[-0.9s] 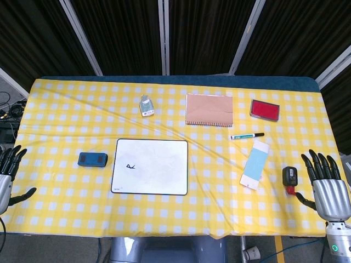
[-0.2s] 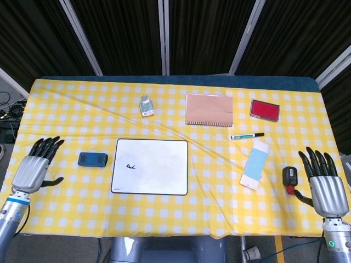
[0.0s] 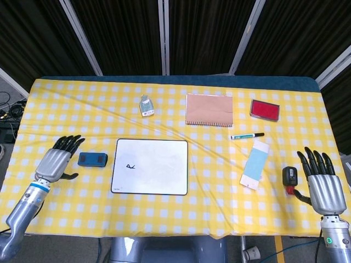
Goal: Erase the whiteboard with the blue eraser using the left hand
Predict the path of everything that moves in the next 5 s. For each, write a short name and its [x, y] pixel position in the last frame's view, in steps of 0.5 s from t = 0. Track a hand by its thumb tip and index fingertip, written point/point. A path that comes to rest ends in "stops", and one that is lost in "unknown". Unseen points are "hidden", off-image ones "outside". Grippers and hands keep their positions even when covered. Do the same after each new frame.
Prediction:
blue eraser: [93, 159] [93, 159] [93, 159] [109, 161] [132, 161] [141, 167] [143, 169] [131, 162] [142, 171] [125, 158] [98, 153]
left hand: [77, 175]/[84, 139] [88, 170]/[95, 143] [94, 168]/[100, 149] [109, 169]/[115, 152] [131, 169]/[138, 153] [142, 175]/[148, 159] [143, 178]/[150, 161] [133, 170]/[138, 154] [142, 179]/[149, 163] [127, 166]/[132, 150] [100, 161]/[103, 144]
right hand: [294, 190]/[298, 152] [298, 191]/[304, 153] [301, 192]/[306, 153] [299, 191]/[305, 153] [302, 191]/[308, 152] [303, 190]/[311, 152] [303, 191]/[311, 152] [304, 191]/[312, 153] [305, 191]/[313, 153] [304, 191]/[313, 152] [302, 191]/[309, 152]

